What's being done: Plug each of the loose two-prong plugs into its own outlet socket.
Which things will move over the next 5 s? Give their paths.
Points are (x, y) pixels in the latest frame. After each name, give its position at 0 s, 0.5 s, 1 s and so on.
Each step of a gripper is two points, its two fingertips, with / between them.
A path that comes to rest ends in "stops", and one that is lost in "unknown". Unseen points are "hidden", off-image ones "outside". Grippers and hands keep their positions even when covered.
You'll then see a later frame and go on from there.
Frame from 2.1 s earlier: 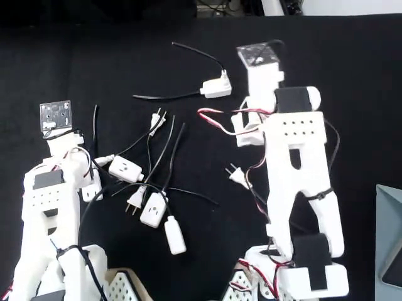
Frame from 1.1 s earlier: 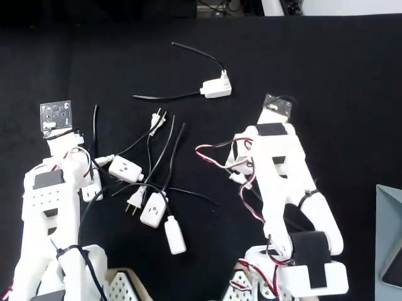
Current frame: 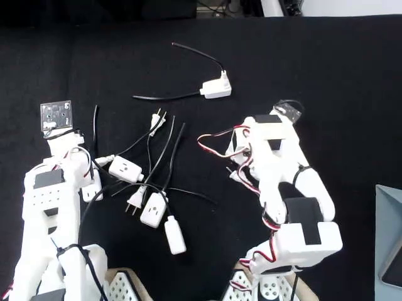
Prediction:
white two-prong plug: (239, 177) (238, 175) (237, 173) (237, 173) (236, 174) (231, 180) (226, 186) (234, 177) (250, 172) (260, 172) (261, 174)
right gripper: (247, 167)/(260, 178) (245, 165)/(258, 172) (242, 163)/(256, 166) (247, 161)/(260, 166) (249, 160)/(262, 168) (239, 169)/(250, 176) (228, 177)/(239, 183) (237, 166)/(247, 169) (246, 159)/(259, 159) (252, 163)/(267, 162) (254, 170)/(269, 168)

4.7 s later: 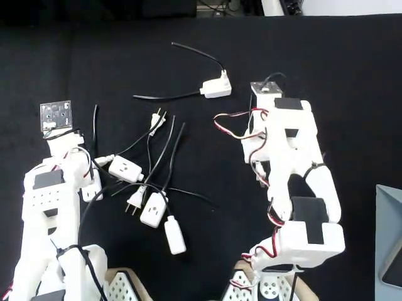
white two-prong plug: (261, 173) (260, 174) (256, 176) (260, 176) (261, 176) (261, 176) (259, 176) (257, 177) (254, 178) stops
right gripper: (254, 167)/(269, 166) (254, 171)/(269, 170) (252, 176)/(266, 174) (256, 176)/(269, 176) (255, 179)/(269, 178) (255, 179)/(269, 178) (254, 179)/(269, 179) (252, 180)/(266, 179) (249, 181)/(263, 179) (247, 175)/(262, 173) (246, 172)/(262, 170)

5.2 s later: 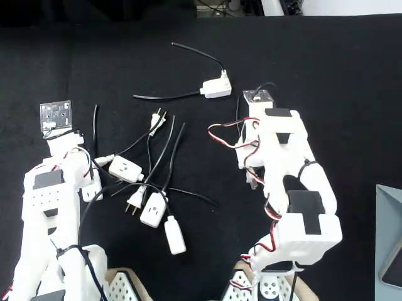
white two-prong plug: (252, 177) (253, 183) (253, 184) (252, 185) (249, 179) (229, 159) (199, 150) (177, 158) (158, 174) (160, 181) (160, 182)
left gripper: (80, 165)/(74, 166) (80, 165)/(74, 166) (80, 165)/(74, 166) (80, 165)/(74, 166) (83, 164)/(77, 166) (96, 155)/(90, 155) (112, 132)/(106, 133) (120, 126)/(115, 127) (123, 132)/(119, 132) (148, 154)/(145, 150) (144, 152)/(141, 148)
right gripper: (246, 173)/(261, 171) (248, 180)/(260, 178) (248, 182)/(259, 180) (248, 181)/(257, 180) (244, 176)/(254, 174) (226, 160)/(235, 157) (196, 154)/(204, 149) (174, 162)/(182, 158) (156, 178)/(164, 172) (158, 183)/(166, 177) (158, 184)/(166, 178)

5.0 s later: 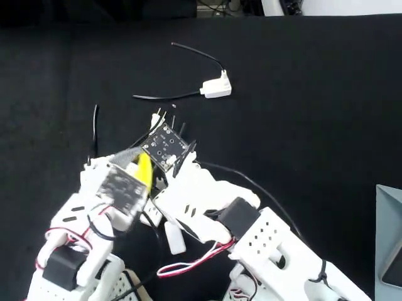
white two-prong plug: (160, 182) (161, 191) (173, 184) (198, 160) (209, 154) hidden hidden hidden hidden hidden hidden
left gripper: (144, 152)/(141, 148) (152, 148)/(149, 145) (138, 140)/(134, 138) (114, 138)/(109, 136) (128, 146)/(123, 144) (144, 145)/(138, 143) (146, 148)/(137, 146) (144, 150)/(125, 145) (122, 163)/(104, 148) (121, 176)/(104, 155) (122, 186)/(106, 161)
right gripper: (158, 184)/(166, 178) (158, 190)/(166, 191) (169, 181)/(177, 186) (194, 158)/(202, 163) (207, 155)/(216, 158) (213, 161)/(222, 162) stops

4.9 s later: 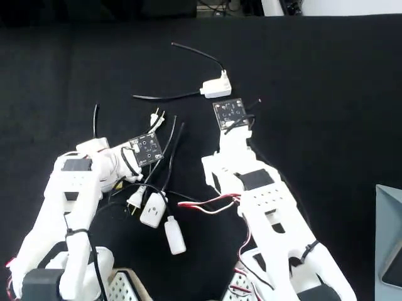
white two-prong plug: (136, 199) (137, 197) (139, 194) (141, 193) (142, 192) (145, 189) (145, 188) (145, 188) (145, 188) (146, 193) (148, 198)
white outlet socket: (126, 169) (128, 167) (134, 163) (139, 159) (140, 156) (144, 150) (145, 147) (145, 147) (138, 156) (129, 176) (129, 189)
white outlet socket: (154, 209) (155, 209) (157, 206) (160, 204) (160, 204) (160, 204) (160, 204) (160, 204) (160, 204) (161, 205) (162, 207)
white outlet socket: (175, 236) (176, 235) (176, 234) (177, 233) (177, 233) (177, 233) (177, 233) (177, 233) (177, 233) (184, 239) (192, 245)
left gripper: (121, 187)/(104, 162) (128, 182)/(117, 158) (134, 176)/(123, 153) (137, 171)/(128, 148) (138, 166)/(132, 145) (143, 161)/(136, 140) (146, 157)/(139, 137) (155, 145)/(142, 127) (151, 141)/(131, 125) (133, 162)/(112, 145) (129, 183)/(110, 164)

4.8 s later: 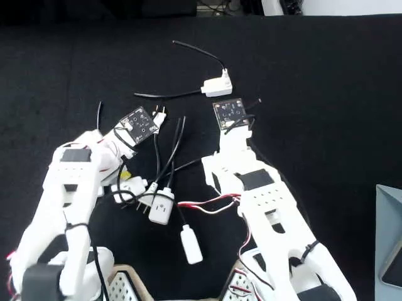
white two-prong plug: (159, 120) (158, 120) (158, 120) (158, 120) (156, 117) (144, 104) (143, 103) (143, 104) (144, 110) stops
white two-prong plug: (148, 197) (149, 198) (150, 199) (151, 199) (150, 196) (143, 184) stops
white outlet socket: (129, 189) (128, 188) (129, 187) (130, 187) (126, 180) (104, 144) (101, 143) (102, 143) (106, 151) (118, 174) (119, 176)
left gripper: (129, 176)/(107, 158) (130, 191)/(112, 170) (131, 197)/(116, 176) (134, 198)/(120, 178) (131, 190)/(118, 172) (111, 149)/(97, 138) (108, 148)/(94, 137) (109, 149)/(95, 138) (114, 156)/(100, 145) (129, 176)/(113, 166) (130, 182)/(113, 169)

